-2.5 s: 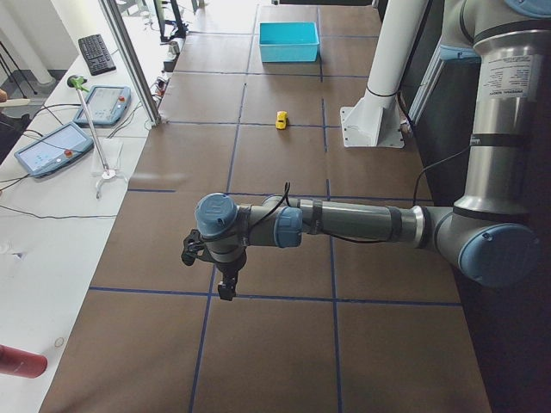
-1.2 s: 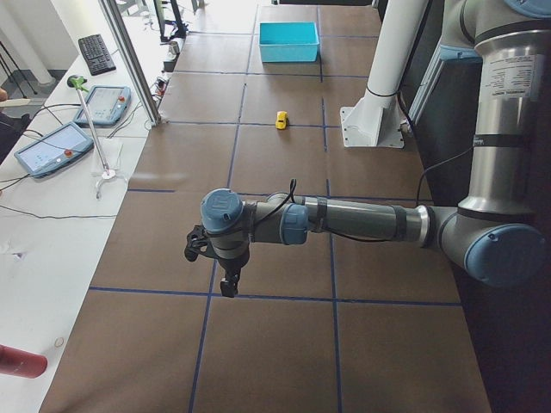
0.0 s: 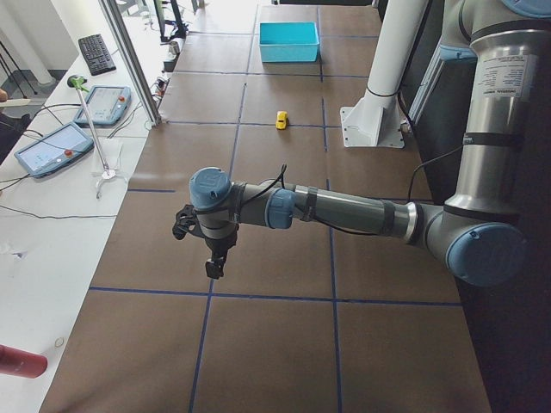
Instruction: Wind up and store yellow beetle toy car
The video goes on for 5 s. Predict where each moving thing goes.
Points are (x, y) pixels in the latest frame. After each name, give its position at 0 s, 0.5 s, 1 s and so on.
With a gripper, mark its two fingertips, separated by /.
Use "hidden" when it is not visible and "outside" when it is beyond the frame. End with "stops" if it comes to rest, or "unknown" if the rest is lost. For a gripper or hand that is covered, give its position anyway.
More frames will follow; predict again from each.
robot's left gripper: (220, 274)/(232, 246) (209, 238)/(225, 215) (215, 187)/(236, 173) (232, 150)/(253, 143) (255, 122)/(276, 117) (276, 113)/(296, 109) (276, 110)/(295, 108) (280, 106)/(299, 105) (285, 110)/(304, 109) (278, 113)/(296, 114) (276, 113)/(293, 115)

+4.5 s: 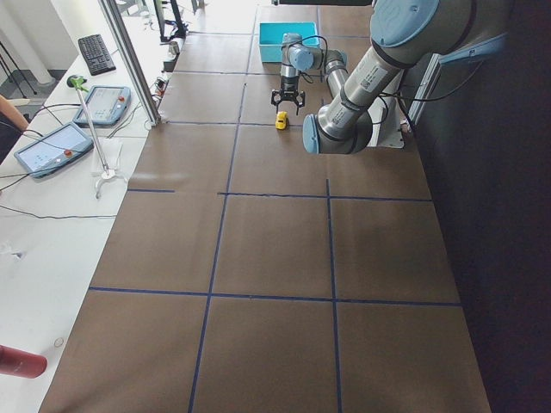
robot's left gripper: (278, 113)/(296, 114) (276, 113)/(293, 115) (275, 115)/(292, 117) (274, 116)/(290, 118) (274, 116)/(289, 118) (277, 118)/(286, 119) (275, 114)/(283, 116) (268, 114)/(277, 116) (275, 115)/(284, 117) (279, 117)/(288, 118) (280, 119)/(289, 120)

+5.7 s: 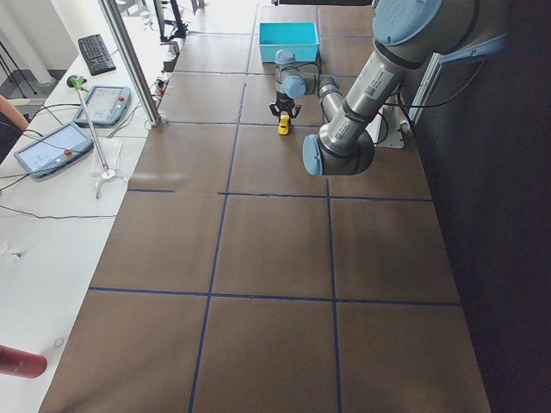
yellow beetle toy car: (284, 125) (286, 133) (290, 131) (293, 103) (297, 75) (297, 71) stops
robot's left gripper: (281, 122)/(290, 123) (283, 131)/(292, 132) (285, 140)/(296, 142) (275, 141)/(295, 145) (266, 145)/(287, 149) (241, 169)/(265, 169) (219, 212)/(246, 203) (236, 251)/(253, 227) (243, 266)/(247, 237) (241, 270)/(243, 241) (240, 277)/(246, 248)
robot's right gripper: (274, 4)/outside (274, 4)/outside (274, 4)/outside (274, 4)/outside (274, 4)/outside (274, 4)/outside (268, 3)/outside (272, 6)/outside (272, 10)/(270, 5) (261, 8)/(255, 5) (270, 21)/(259, 20)

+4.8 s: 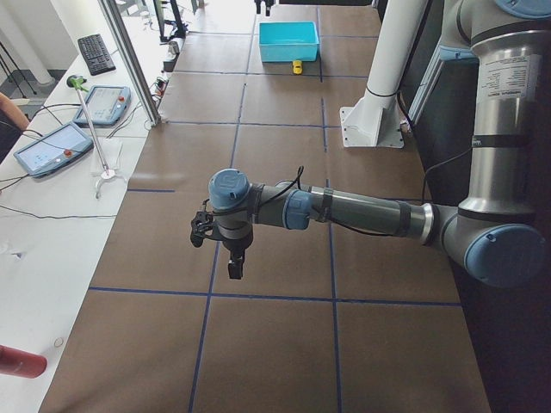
robot's left gripper: (240, 275)/(244, 246) (244, 279)/(250, 250) (247, 282)/(253, 253) stops
robot's right gripper: (265, 16)/(256, 14) (280, 33)/(266, 32) (290, 46)/(274, 44) (292, 46)/(275, 45) (300, 52)/(284, 53) (305, 55)/(288, 56) (305, 58)/(289, 59) (306, 60)/(290, 62) (307, 63)/(292, 65) (306, 65)/(295, 67) (304, 65)/(297, 66)

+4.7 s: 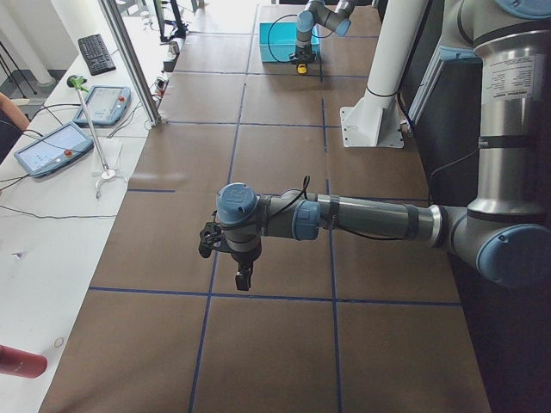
yellow beetle toy car: (302, 68) (296, 59) (291, 51) (287, 42) (286, 34) (286, 33) (286, 36) (287, 38) (288, 40) stops
robot's right gripper: (305, 66)/(296, 67) (303, 63)/(295, 64) (292, 52)/(283, 53) (288, 36)/(280, 37) (288, 30)/(280, 31) (288, 33)/(280, 34) (288, 36)/(281, 37) (290, 37)/(282, 39) (294, 37)/(281, 40) (292, 33)/(276, 35) (279, 13)/(264, 12)

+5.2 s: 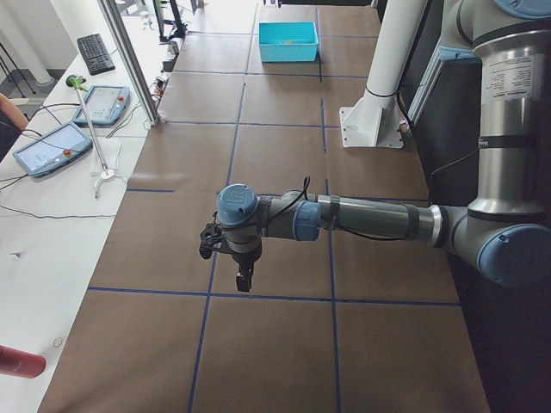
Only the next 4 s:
robot's right gripper: (278, 7)/(264, 4) outside outside outside outside stops

